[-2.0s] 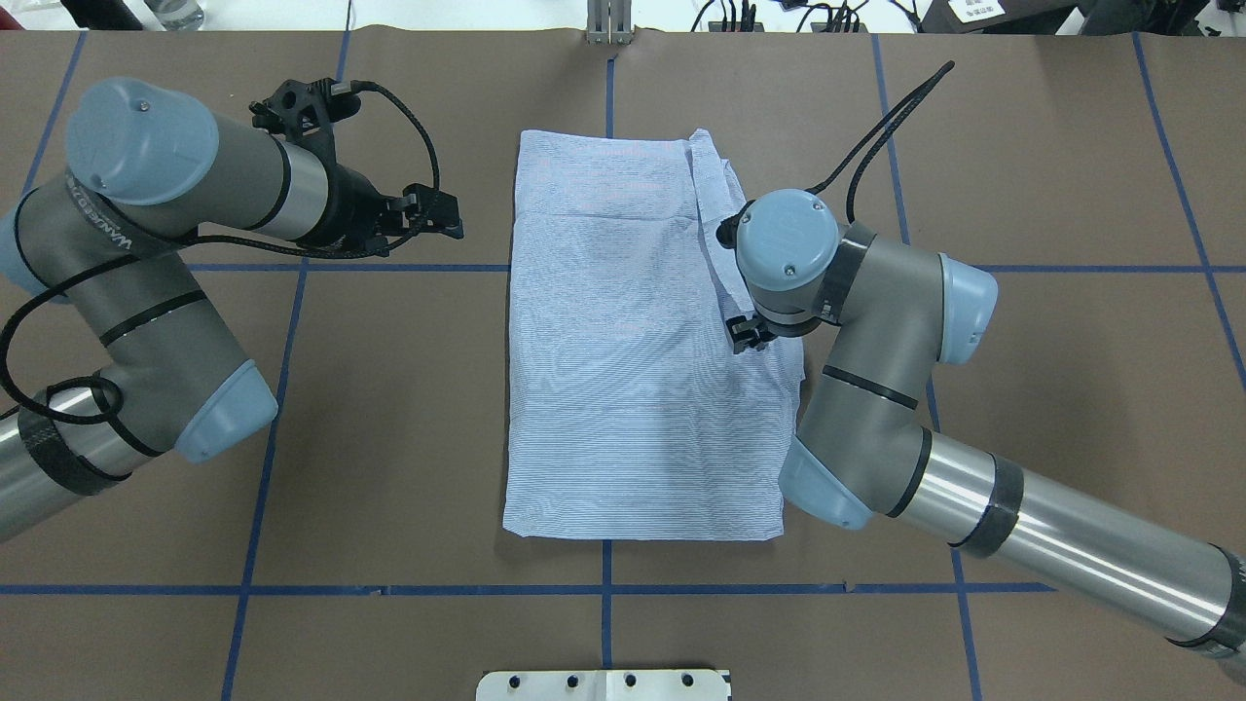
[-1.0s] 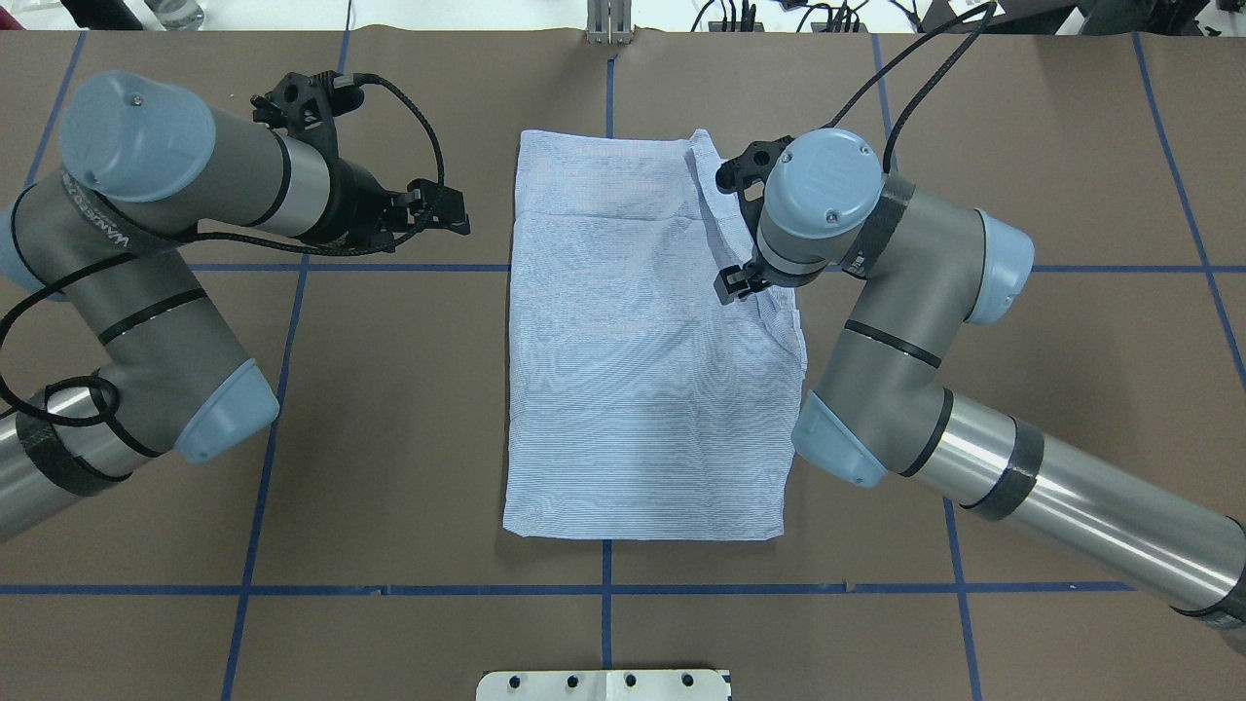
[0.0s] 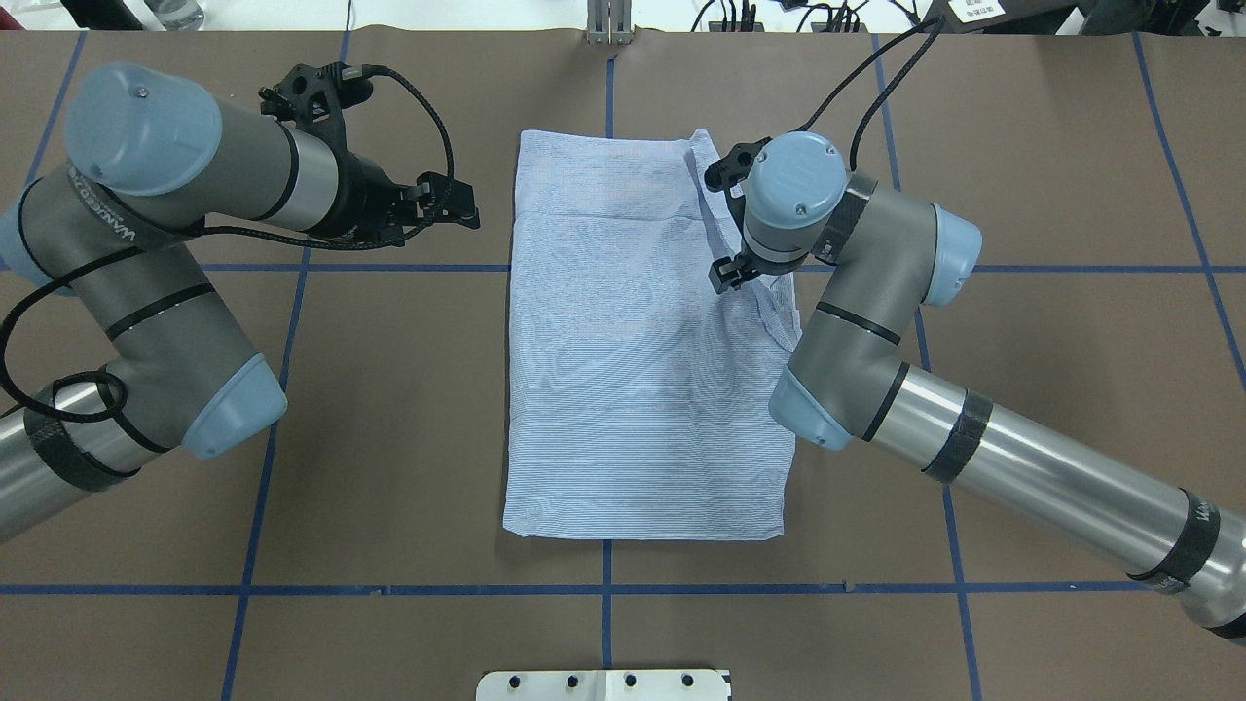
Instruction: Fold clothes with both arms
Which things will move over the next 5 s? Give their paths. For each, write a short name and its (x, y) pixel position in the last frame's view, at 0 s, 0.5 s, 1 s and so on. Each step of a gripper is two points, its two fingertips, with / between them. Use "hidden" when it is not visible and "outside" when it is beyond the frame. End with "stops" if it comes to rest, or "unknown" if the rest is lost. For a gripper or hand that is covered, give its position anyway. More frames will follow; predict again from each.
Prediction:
robot's left gripper: (407, 235)/(476, 219) (416, 230)/(485, 214) (420, 227)/(489, 211) (418, 229)/(488, 213) (384, 269)/(454, 253) (422, 386)/(491, 363) (479, 519)/(548, 491) (493, 555)/(558, 529) (501, 546)/(552, 525) (511, 527)/(539, 515) (529, 516)/(530, 515)
robot's right gripper: (749, 275)/(809, 245) (807, 242)/(867, 210) (862, 206)/(924, 175) (893, 215)/(958, 188) (894, 278)/(965, 263) (824, 363)/(898, 361) (787, 396)/(860, 400) (779, 403)/(853, 409) (778, 404)/(852, 409) (778, 405)/(852, 410) (764, 422)/(839, 431)

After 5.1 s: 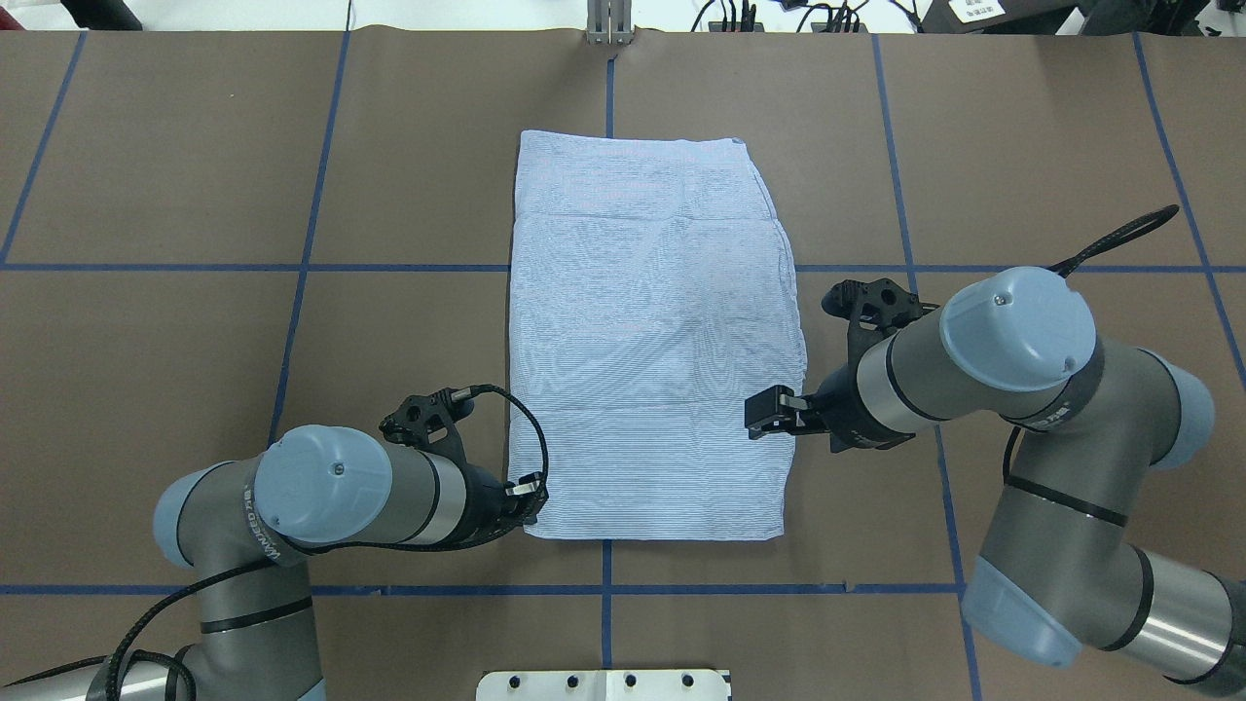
robot's right gripper: (755, 431)/(829, 442) (707, 469)/(780, 499) (696, 481)/(765, 523) (706, 492)/(775, 534) (708, 499)/(776, 542) (711, 498)/(777, 541) (706, 498)/(771, 540) (708, 502)/(773, 543) (710, 505)/(776, 546) (712, 507)/(775, 547) (730, 520)/(754, 535)

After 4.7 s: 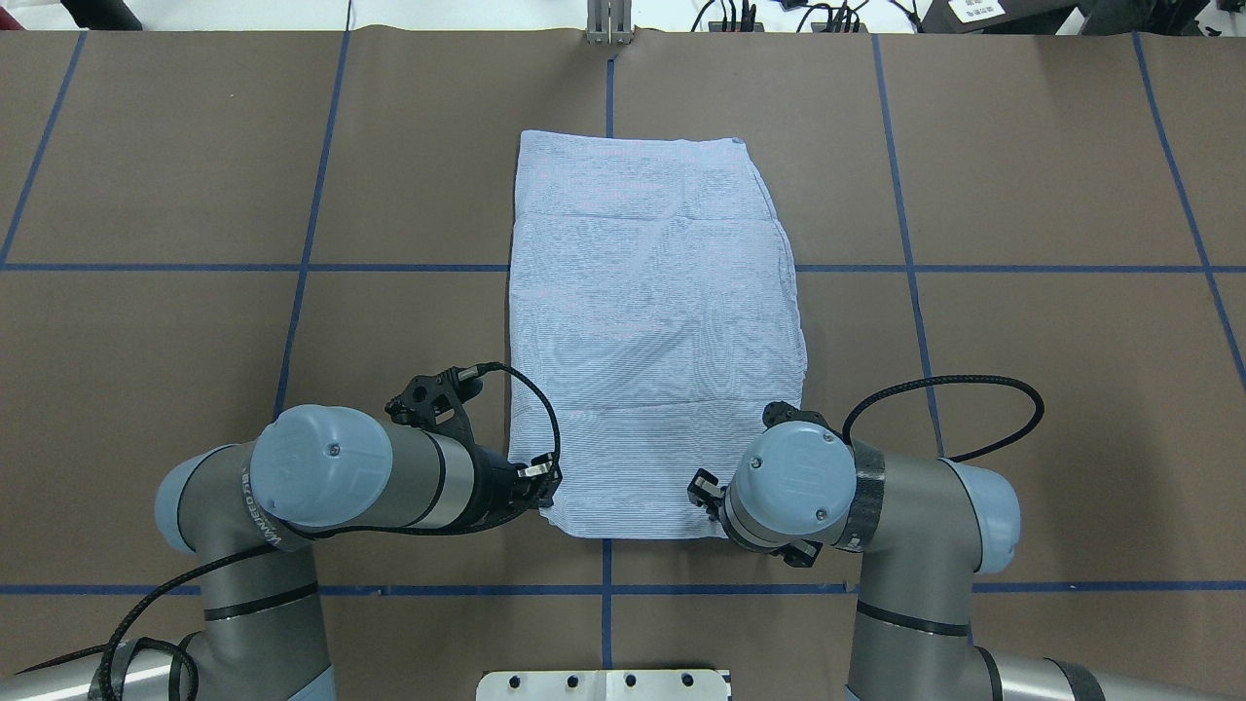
light blue striped shirt: (650, 341) (653, 342) (656, 343) (654, 356) (652, 388) (648, 441) (635, 485) (632, 470) (637, 412) (642, 390) (644, 381)
robot's left gripper: (546, 497)/(547, 497) (546, 497)/(547, 496) (548, 497)/(549, 496) (546, 504)/(548, 504) (530, 542)/(532, 542) (513, 620)/(514, 620) (497, 663)/(498, 663) (495, 587)/(496, 587) (486, 428)/(487, 428) (495, 355)/(496, 355) (501, 325)/(502, 324)
robot's right gripper: (715, 510)/(771, 545) (738, 523)/(746, 527) (732, 510)/(736, 512) (727, 517)/(732, 520) (725, 569)/(729, 572) (721, 628)/(726, 631) (724, 629)/(730, 632) (727, 559)/(733, 562) (721, 416)/(726, 419) (707, 327)/(712, 330) (696, 288)/(701, 290)

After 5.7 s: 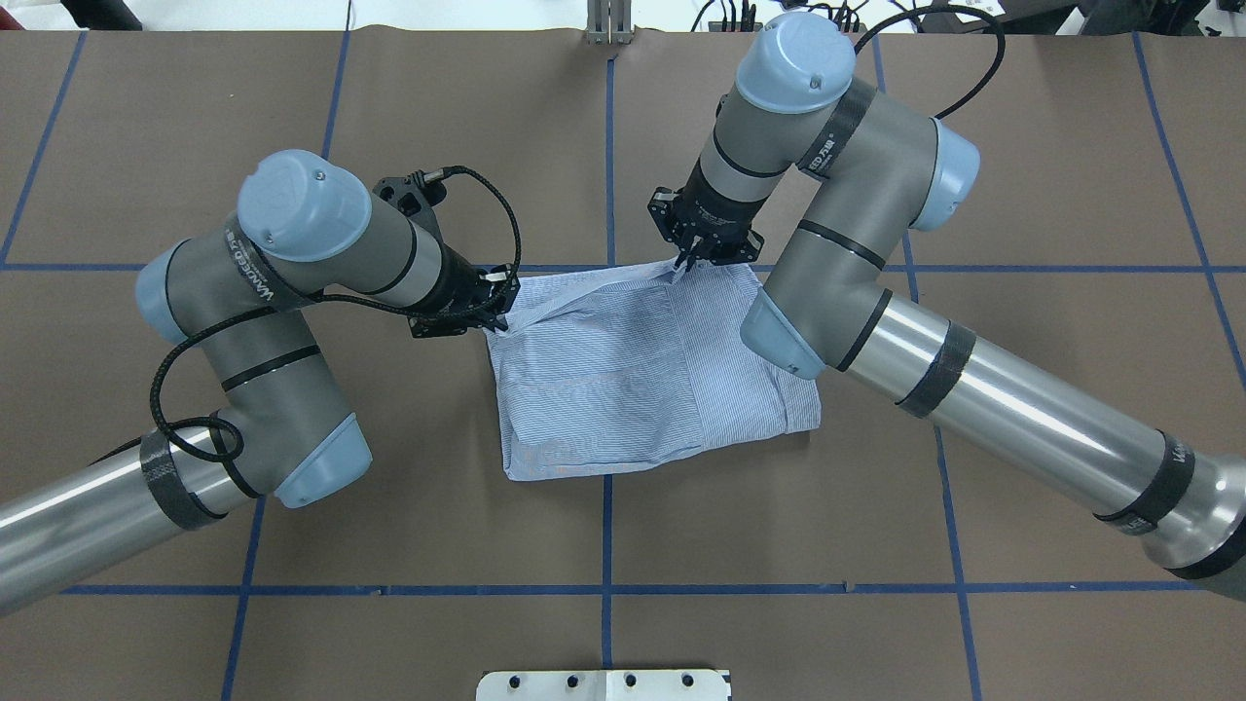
robot's left gripper: (500, 323)/(501, 323) (503, 322)/(504, 321) (484, 306)/(501, 297) (440, 290)/(502, 259) (364, 271)/(432, 247) (238, 242)/(313, 235) outside/(71, 230) outside outside outside outside
robot's right gripper: (681, 262)/(685, 264) (666, 250)/(669, 252) (658, 225)/(690, 242) (648, 200)/(713, 232) (746, 177)/(818, 199) (916, 179)/(997, 177) (1122, 211)/(1201, 195) outside outside outside outside

